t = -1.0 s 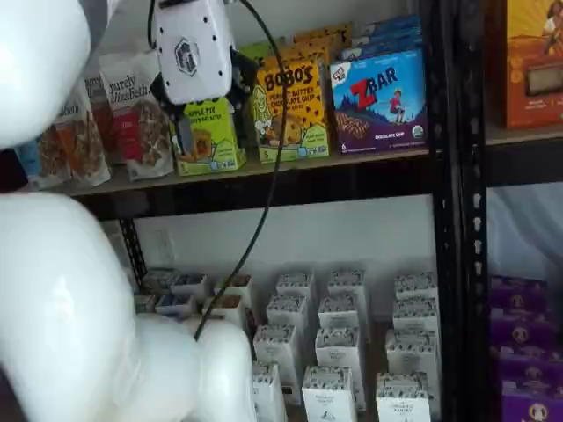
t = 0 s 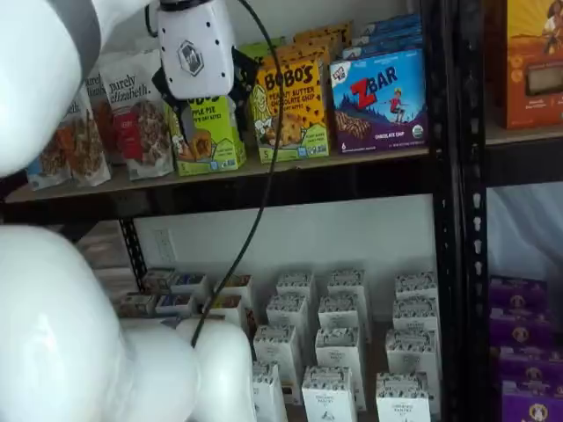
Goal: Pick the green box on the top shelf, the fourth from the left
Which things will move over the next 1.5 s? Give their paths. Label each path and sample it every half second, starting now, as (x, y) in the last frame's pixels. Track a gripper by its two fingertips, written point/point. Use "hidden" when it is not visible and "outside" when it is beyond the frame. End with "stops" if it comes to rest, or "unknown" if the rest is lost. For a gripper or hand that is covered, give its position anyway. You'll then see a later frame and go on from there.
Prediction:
white robot gripper with black fingers: (188, 143)/(245, 135) (194, 126)/(247, 118) (193, 113)/(244, 105) (190, 100)/(238, 94)

